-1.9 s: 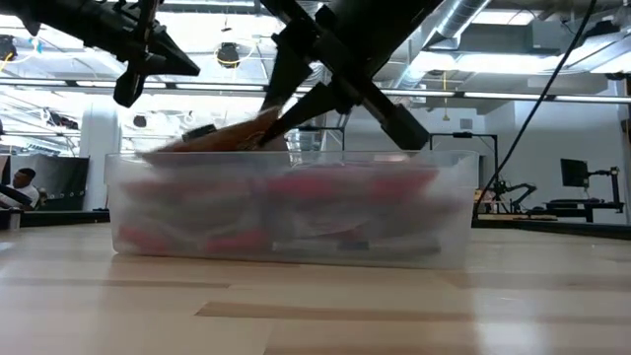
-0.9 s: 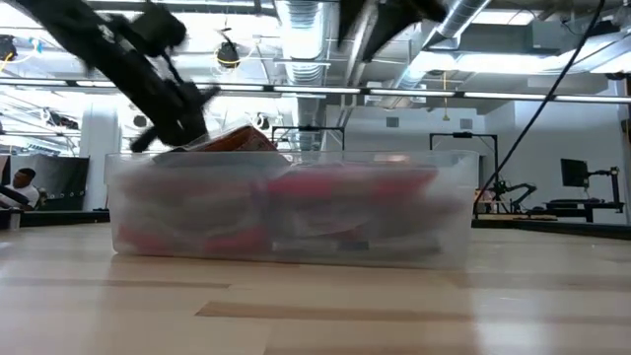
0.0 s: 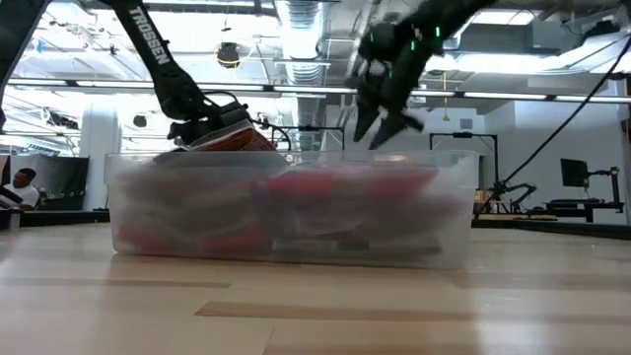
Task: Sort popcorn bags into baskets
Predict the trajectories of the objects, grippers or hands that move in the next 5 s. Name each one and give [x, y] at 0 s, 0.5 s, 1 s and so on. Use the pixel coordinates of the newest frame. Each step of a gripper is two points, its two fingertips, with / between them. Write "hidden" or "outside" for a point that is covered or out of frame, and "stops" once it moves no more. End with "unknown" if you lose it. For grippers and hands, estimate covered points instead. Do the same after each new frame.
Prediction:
orange wrapped popcorn bag: hidden hidden hidden hidden hidden hidden hidden [355, 142] [357, 148] [359, 155] [359, 155]
robot's left gripper: [235, 241]/[235, 241] [244, 247]/[244, 247] [247, 252]/[247, 252] [250, 252]/[250, 252] [253, 251]/[253, 251] [260, 185]/[260, 185] [239, 78]/[239, 78] [229, 49]/[229, 49] [224, 49]/[224, 49] [227, 38]/[228, 34] outside
robot's right gripper: [352, 136]/[368, 145] [340, 194]/[360, 206] [340, 199]/[357, 209] [333, 219]/[348, 229] [337, 223]/[342, 229] [343, 198]/[343, 198] [371, 96]/[372, 96] [393, 103]/[394, 104] [401, 145]/[405, 149] [391, 110]/[430, 146] outside

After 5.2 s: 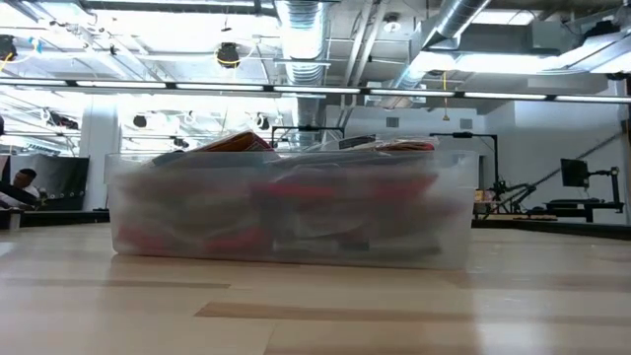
robot's left gripper: outside [204, 36]/[201, 30] [192, 72]/[189, 67] [189, 89]/[187, 84] [184, 95]/[181, 90] [176, 158]/[177, 153] [172, 116]/[172, 111] stops
robot's right gripper: outside outside/[462, 21] outside/[499, 25] [480, 67]/[471, 92] [479, 117]/[476, 136] [480, 123]/[478, 142] stops

